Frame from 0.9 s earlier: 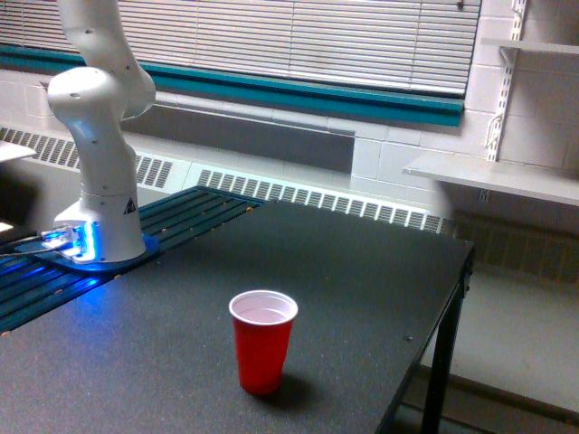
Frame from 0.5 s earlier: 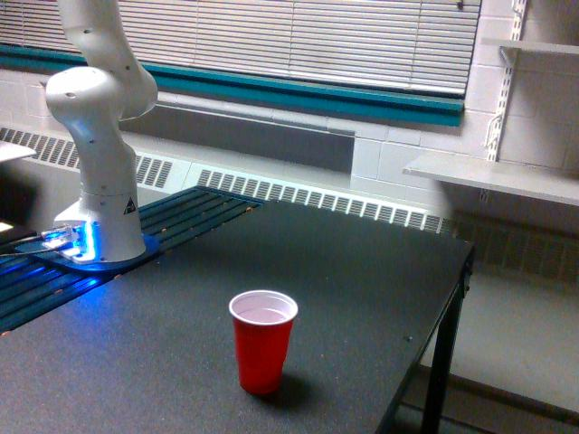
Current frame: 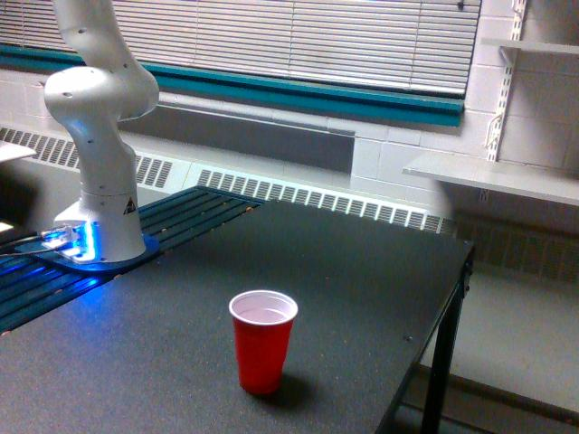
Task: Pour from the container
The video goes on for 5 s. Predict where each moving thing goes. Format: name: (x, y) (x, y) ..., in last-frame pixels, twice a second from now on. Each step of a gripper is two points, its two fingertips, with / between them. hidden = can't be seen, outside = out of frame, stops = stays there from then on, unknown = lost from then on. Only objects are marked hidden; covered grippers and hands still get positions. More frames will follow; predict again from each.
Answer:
clear plastic cup: hidden (376, 1) (335, 47) (294, 92) (273, 146) (261, 178) (245, 194) (232, 210) (226, 224) (226, 235) (227, 246)
wrapped candies: hidden (364, 8) (315, 62) (267, 117) (247, 166) (233, 193) (218, 204) (206, 217) (202, 229) (203, 237) (207, 245)
gripper: outside outside (327, 48)/(330, 49) (286, 103)/(289, 104) (266, 156)/(269, 156) (255, 186)/(258, 186) (238, 201)/(241, 201) (225, 217)/(229, 216) (217, 231)/(221, 230) (216, 239)/(220, 238) (217, 249)/(220, 248)

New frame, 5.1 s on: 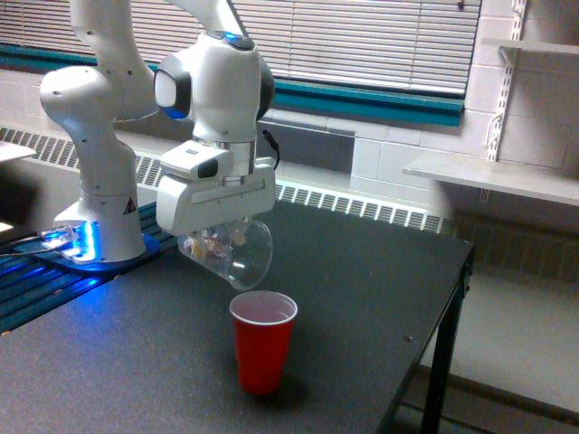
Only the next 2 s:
clear plastic cup: (228, 249) (232, 254) (238, 252) (241, 249) (242, 247)
wrapped candies: (209, 247) (217, 251) (228, 253) (241, 261) hidden
gripper: (217, 251)/(221, 250) (220, 258)/(224, 256) (225, 253)/(229, 252) (230, 247)/(234, 246) (230, 245)/(234, 244)

